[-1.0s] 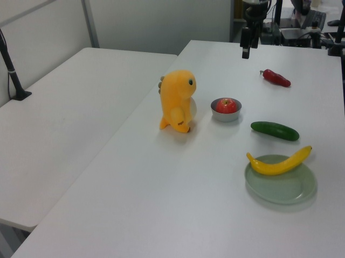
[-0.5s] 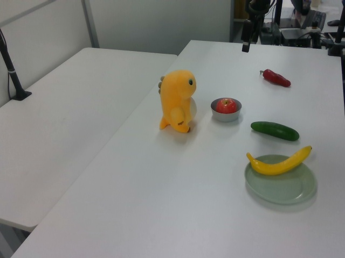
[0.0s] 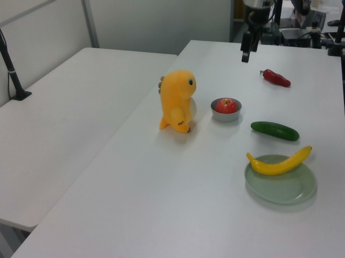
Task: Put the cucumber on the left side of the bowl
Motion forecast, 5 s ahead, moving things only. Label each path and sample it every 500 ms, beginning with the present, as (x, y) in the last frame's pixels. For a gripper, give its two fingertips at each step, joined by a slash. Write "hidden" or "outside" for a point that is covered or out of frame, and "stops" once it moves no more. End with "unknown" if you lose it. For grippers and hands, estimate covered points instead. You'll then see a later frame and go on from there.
green cucumber: (275, 131) (275, 131) (275, 131) (275, 131) (275, 130) (273, 128) (250, 118) (233, 115) (225, 123) (225, 127) (224, 128)
gripper: (253, 52)/(245, 62) (260, 73)/(254, 84) (280, 98)/(275, 110) (283, 111)/(279, 124) (277, 124)/(275, 135) (274, 125)/(272, 132) (251, 113)/(248, 120) (234, 111)/(231, 117) (227, 109)/(222, 117) (227, 103)/(220, 114) (238, 77)/(230, 87)

